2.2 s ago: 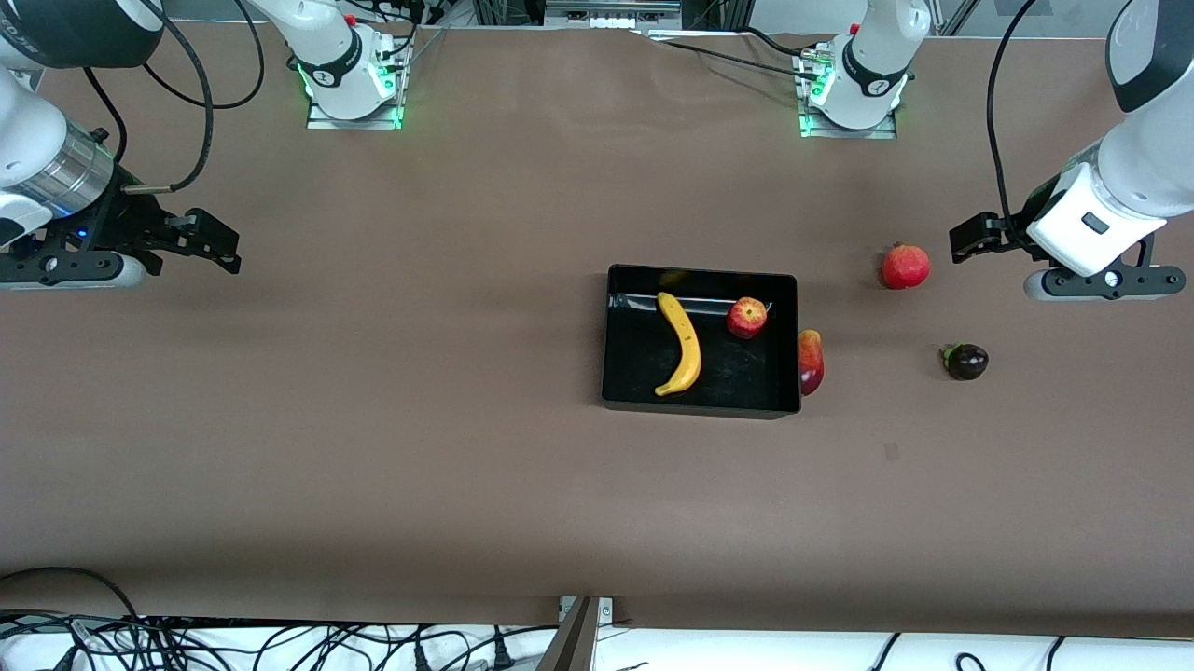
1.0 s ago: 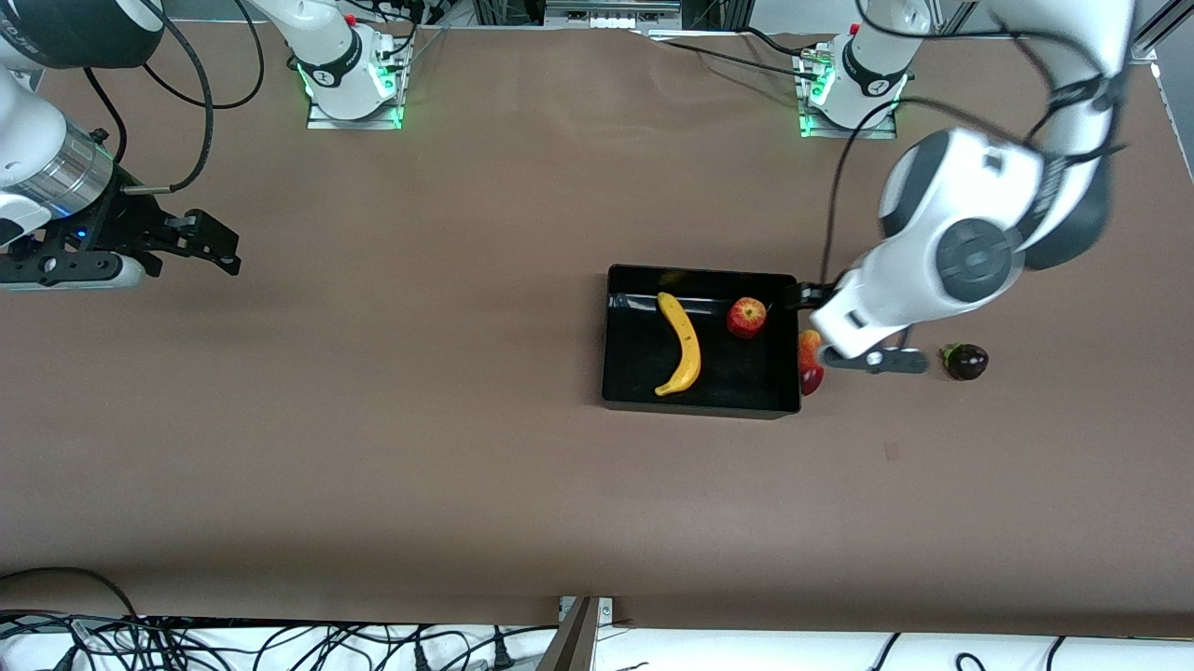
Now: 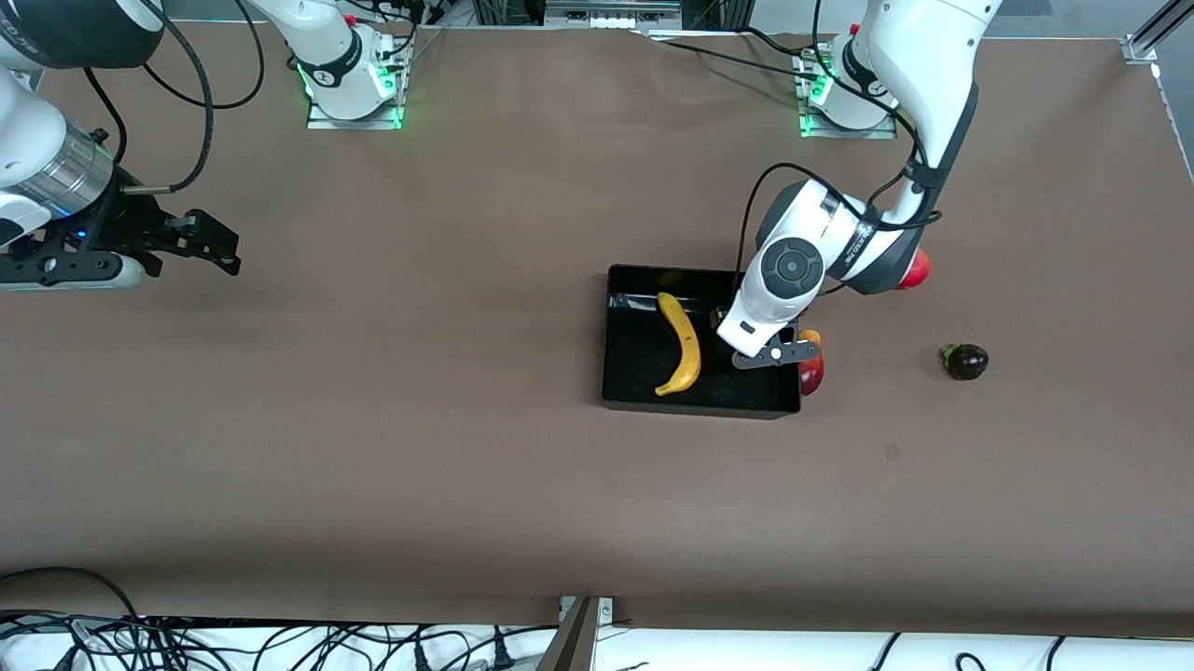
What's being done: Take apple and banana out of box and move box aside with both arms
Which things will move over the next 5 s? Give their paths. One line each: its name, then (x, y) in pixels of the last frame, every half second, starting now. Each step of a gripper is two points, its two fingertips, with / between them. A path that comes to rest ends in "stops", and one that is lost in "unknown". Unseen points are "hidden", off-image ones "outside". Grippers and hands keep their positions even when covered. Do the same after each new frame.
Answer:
small red-yellow apple: hidden hidden hidden hidden (899, 296) (869, 296) (856, 297) stops
robot's left gripper: (727, 324)/(777, 316) (726, 327)/(767, 319) (730, 326)/(765, 319) (782, 300)/(826, 292) (890, 309)/(932, 313) (842, 306)/(878, 312) (835, 305)/(884, 313) (791, 298)/(848, 310) (666, 315)/(716, 324) (654, 326)/(701, 334) (667, 331)/(685, 334)

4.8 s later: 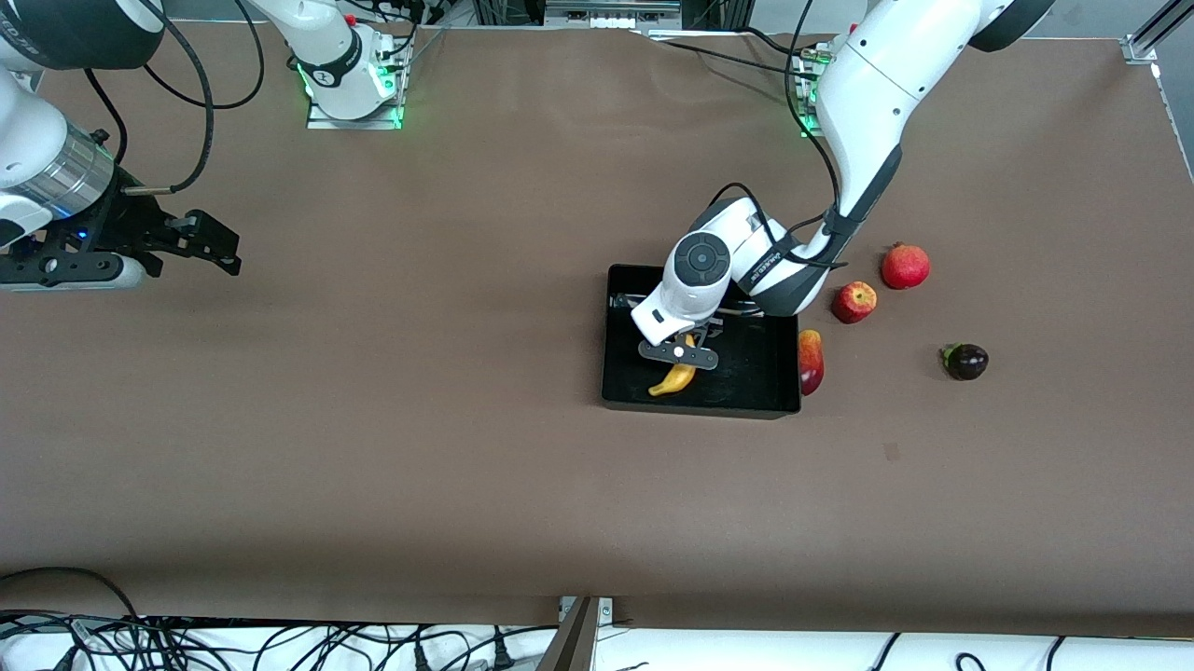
yellow banana: (681, 343) (674, 347) (725, 350) (831, 356) (879, 363) (889, 368) stops
robot's left gripper: (661, 328)/(693, 334) (670, 337)/(687, 340) (712, 341)/(732, 342) (837, 340)/(858, 335) (901, 360)/(921, 359) (894, 360)/(912, 361) (882, 350)/(926, 356) (929, 319)/(997, 326) (997, 282)/(1070, 279) (1008, 266)/(1078, 259) (1003, 265)/(1071, 258)
robot's right gripper: (163, 270)/(234, 269) (163, 270)/(234, 269) (163, 270)/(234, 269) (163, 270)/(234, 269) (163, 270)/(234, 269) (163, 270)/(234, 269) (163, 270)/(234, 269) (181, 272)/(253, 268) (237, 293)/(303, 287) (311, 291)/(374, 283) (455, 301)/(512, 299)

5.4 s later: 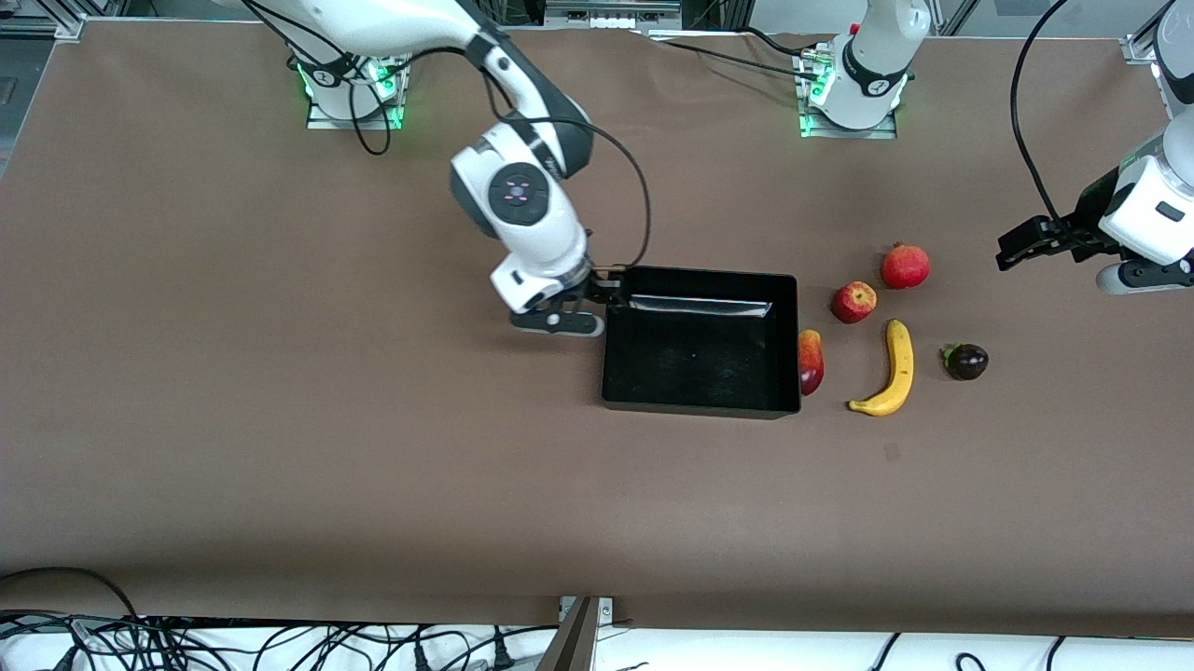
black plastic box: (701, 341) (700, 341) (699, 341) (670, 356) (578, 378) (467, 374) (362, 356) stops
robot's left gripper: (1002, 264)/(1071, 257) (999, 264)/(1068, 257) (995, 263)/(1064, 256) (994, 262)/(1063, 255) (989, 262)/(1058, 255) (971, 262)/(1041, 253) stops
robot's right gripper: (562, 301)/(614, 306) (582, 308)/(630, 313) (594, 319)/(611, 321) (586, 331)/(588, 332) (483, 364)/(485, 363) (344, 368)/(346, 368) (287, 344)/(288, 344) (285, 340)/(292, 340) (241, 346)/(287, 341) (177, 301)/(242, 291) (139, 261)/(211, 249)

